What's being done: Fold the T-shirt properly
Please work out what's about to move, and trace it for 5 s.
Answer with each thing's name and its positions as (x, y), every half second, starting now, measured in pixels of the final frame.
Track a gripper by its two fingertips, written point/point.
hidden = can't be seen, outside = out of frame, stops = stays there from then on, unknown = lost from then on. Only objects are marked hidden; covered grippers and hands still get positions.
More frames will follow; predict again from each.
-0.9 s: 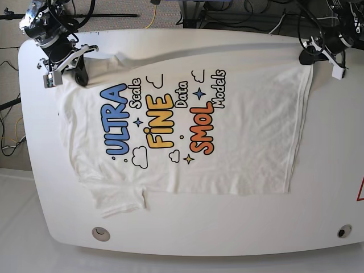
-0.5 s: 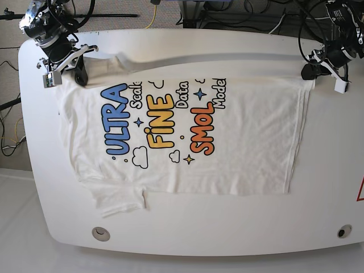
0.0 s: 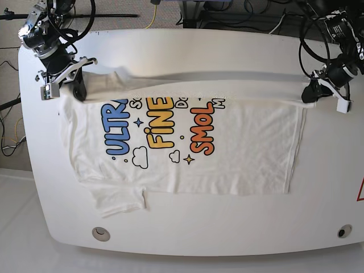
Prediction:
robot's left gripper: (308, 102)/(307, 102) (310, 122)/(310, 122) (308, 129)/(308, 129) (297, 134)/(296, 134) (296, 131)/(295, 131) (300, 129)/(300, 129) (302, 128)/(301, 128) (308, 128)/(295, 128) (319, 125)/(300, 128) (332, 134)/(313, 137) (334, 134)/(314, 137)
robot's right gripper: (83, 99)/(83, 99) (82, 115)/(82, 115) (82, 118)/(81, 118) (92, 115)/(92, 115) (92, 115)/(92, 115) (92, 116)/(92, 116) (92, 115)/(91, 115) (95, 113)/(86, 114) (98, 108)/(84, 110) (92, 114)/(77, 116) (84, 114)/(70, 116)

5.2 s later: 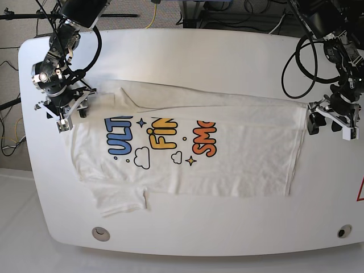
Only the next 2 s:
robot's left gripper: (334, 132)/(313, 135) (333, 131)/(313, 133) (338, 137)/(317, 138) (336, 133)/(313, 133) (328, 117)/(308, 117)
robot's right gripper: (82, 117)/(68, 119) (78, 119)/(63, 122) (61, 123)/(45, 125) (74, 118)/(58, 120) (88, 118)/(72, 121)

